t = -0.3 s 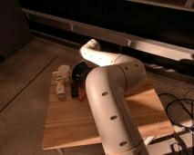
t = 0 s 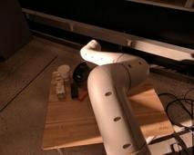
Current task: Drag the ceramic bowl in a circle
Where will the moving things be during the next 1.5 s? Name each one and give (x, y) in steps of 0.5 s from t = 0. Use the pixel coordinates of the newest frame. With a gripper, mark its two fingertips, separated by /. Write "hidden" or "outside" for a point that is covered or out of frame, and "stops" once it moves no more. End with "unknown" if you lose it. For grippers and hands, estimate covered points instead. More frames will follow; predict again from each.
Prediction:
black ceramic bowl: (82, 73) (87, 75) (84, 75) (86, 76)
robot's right gripper: (95, 68)/(96, 68) (94, 71)/(104, 68) (89, 73)/(105, 69) (88, 73)/(104, 70)

